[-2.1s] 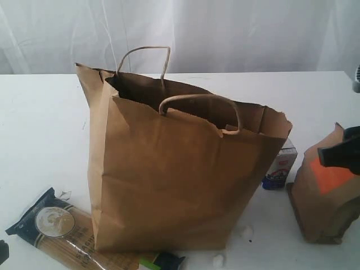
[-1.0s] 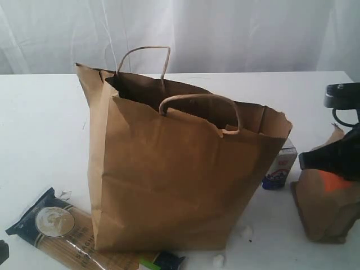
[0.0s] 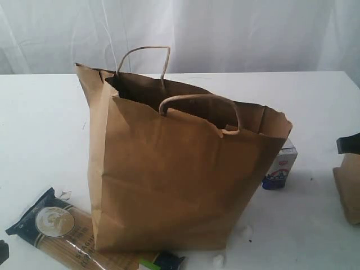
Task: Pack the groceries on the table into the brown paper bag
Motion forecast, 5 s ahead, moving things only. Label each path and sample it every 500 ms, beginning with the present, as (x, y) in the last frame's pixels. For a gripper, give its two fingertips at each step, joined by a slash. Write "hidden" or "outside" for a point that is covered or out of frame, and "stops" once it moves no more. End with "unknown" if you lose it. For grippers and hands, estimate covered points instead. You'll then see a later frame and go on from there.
brown pouch with orange label: (353, 182) (350, 185) (348, 188) stops
blue and white milk carton: (279, 164) (279, 164) (279, 164) (279, 164) (279, 164) (279, 164) (279, 164) (278, 160) (288, 125) (322, 46) (329, 27)
robot's right gripper: outside outside outside (338, 81)/outside (304, 120)/(338, 105) (282, 159)/(305, 139) (265, 163)/(295, 142) (261, 160)/(283, 150) (272, 119)/(300, 112) (315, 40)/(351, 32) (337, 0)/outside

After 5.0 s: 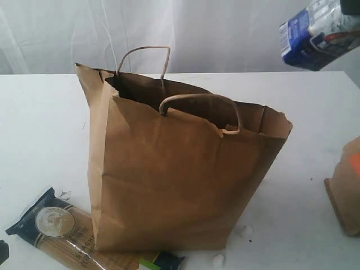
blue and white milk carton: (329, 27) (296, 46) (262, 65) (227, 80) (224, 82) (223, 71) (214, 92) (206, 113) (202, 129) (204, 136) (204, 136)
robot's right gripper: (337, 0)/outside (309, 9)/(340, 10) (257, 52)/(285, 48) (217, 69)/(244, 64) (213, 71)/(240, 66) (214, 60)/(242, 55) (215, 75)/(242, 68) (196, 114)/(220, 102) (187, 120)/(212, 110) (193, 119)/(224, 103) (193, 95)/(225, 79)

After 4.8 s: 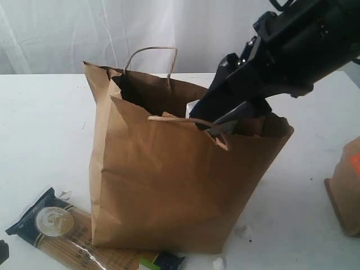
large brown paper bag: (178, 162) (178, 162) (178, 162) (178, 162) (178, 162) (178, 162) (175, 157) (169, 150) (161, 139) (157, 134) (156, 133)
blue and white milk carton: (204, 136) (204, 135) (204, 135) (204, 135) (204, 135) (204, 135) (204, 126) (202, 117) (196, 106) (191, 101) (188, 99)
robot's right gripper: (194, 118)/(225, 102) (226, 66)/(263, 46) (327, 52)/(331, 51) (262, 184)/(262, 184) outside outside outside (156, 264)/(156, 264) (133, 233)/(133, 233) (123, 219)/(123, 219) (125, 248)/(125, 248)

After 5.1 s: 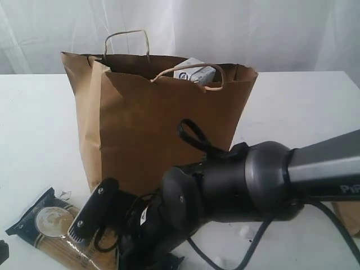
robot's right gripper: (122, 260)/(122, 260) outside outside (211, 265)/(232, 248) outside/(228, 255) outside/(218, 262) (210, 259)/(214, 256) (233, 254)/(236, 251) (300, 176)/(305, 175) (355, 11)/outside (233, 7)/(238, 6)

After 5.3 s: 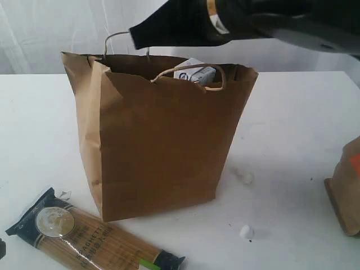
robot's right gripper: (184, 21)/(188, 20) (163, 44)/(168, 42) (163, 26)/(190, 17) outside (280, 167)/(311, 158) (237, 231)/(277, 208) (219, 237)/(260, 223) (236, 240)/(249, 236) (242, 246)/(246, 245) (210, 254)/(214, 252) (122, 180)/(126, 177)

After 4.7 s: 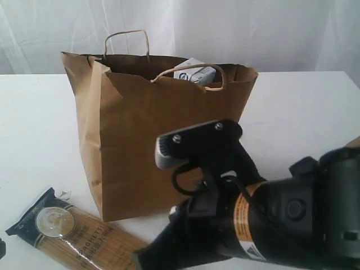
robot's right gripper: (177, 224)/(181, 222) (86, 143)/(90, 140) outside outside (147, 62)/(150, 60) (142, 35)/(177, 18) outside (351, 11)/outside (318, 153)/outside (274, 188)/(310, 174) (247, 184)/(279, 185)

